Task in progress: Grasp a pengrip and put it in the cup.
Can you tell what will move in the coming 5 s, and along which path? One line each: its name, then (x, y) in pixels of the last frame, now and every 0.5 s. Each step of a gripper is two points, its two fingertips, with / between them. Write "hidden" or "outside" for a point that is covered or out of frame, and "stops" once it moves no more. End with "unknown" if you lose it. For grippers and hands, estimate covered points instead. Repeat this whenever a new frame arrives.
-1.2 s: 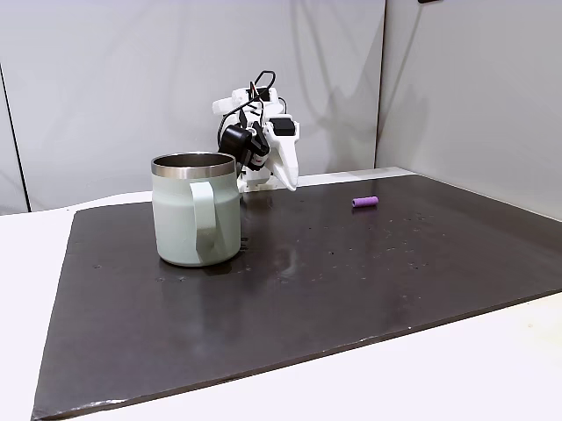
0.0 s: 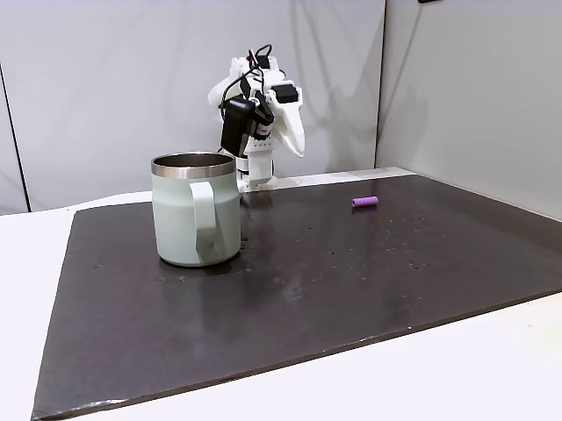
purple pen grip: (364, 202) (364, 202) (364, 202) (364, 202) (364, 202) (364, 202) (352, 190) (332, 170) (303, 148) (245, 115) (204, 98)
white robot gripper: (301, 157)/(298, 154) (328, 155)/(321, 153) (355, 161)/(342, 160) (364, 180)/(350, 177) (373, 199)/(358, 194) (368, 205)/(359, 199) (353, 195)/(347, 189) (332, 174)/(327, 169) (303, 150)/(299, 146) (246, 116)/(243, 114) (203, 99)/(202, 101)

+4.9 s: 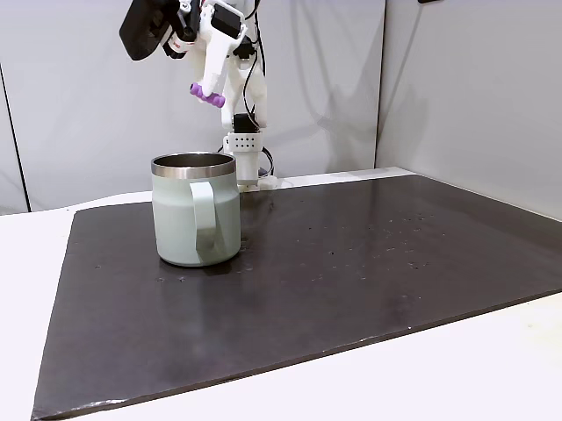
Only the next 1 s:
purple pen grip: (207, 96) (190, 110) (188, 115)
white robot gripper: (206, 96)/(205, 98) (188, 111)/(187, 112) (187, 115)/(185, 117)

